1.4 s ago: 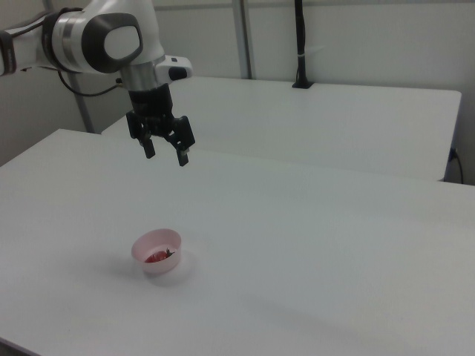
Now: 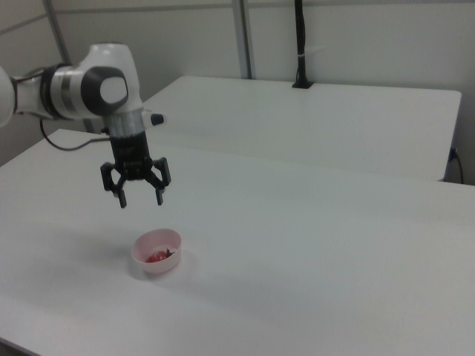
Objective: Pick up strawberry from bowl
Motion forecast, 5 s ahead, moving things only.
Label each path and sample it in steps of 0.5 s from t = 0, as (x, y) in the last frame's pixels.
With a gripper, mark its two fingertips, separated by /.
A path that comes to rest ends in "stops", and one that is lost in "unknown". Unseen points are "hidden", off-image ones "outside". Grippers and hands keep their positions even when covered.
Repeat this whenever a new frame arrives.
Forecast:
red strawberry: (158, 258) (158, 258) (158, 258) (159, 259) (161, 260) (163, 260) (163, 261) (163, 261) (164, 262) (169, 264) (168, 266)
pink bowl: (157, 251) (157, 251) (157, 251) (157, 252) (157, 254) (157, 255) (157, 255) (157, 255) (158, 255) (163, 255) (164, 259)
gripper: (160, 204)/(127, 207) (169, 234)/(140, 240) (173, 246)/(148, 252) (175, 255)/(153, 262) (170, 258)/(158, 262) (168, 250)/(159, 253) (166, 236)/(152, 240) (176, 245)/(147, 254) (179, 251)/(154, 260) (184, 256)/(161, 265) (175, 254)/(163, 259)

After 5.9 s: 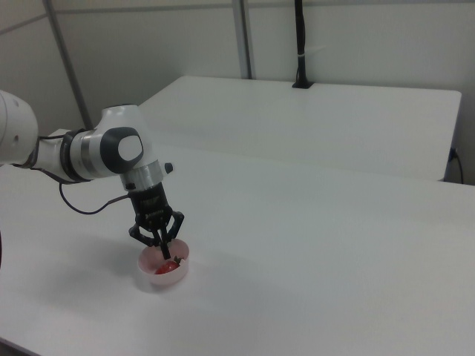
red strawberry: (168, 268) (168, 268) (168, 268) (168, 268) (168, 268) (168, 263) (167, 250) (165, 237) (227, 261) (279, 284) (293, 303)
gripper: (168, 258)/(168, 258) (169, 245)/(164, 246) (178, 237)/(158, 243) (183, 252)/(169, 256) (183, 259)/(173, 262) (178, 261)/(178, 261) (176, 254)/(176, 254) (167, 225)/(166, 225) (205, 226)/(205, 226) (278, 277)/(277, 277) (298, 302)/(294, 302)

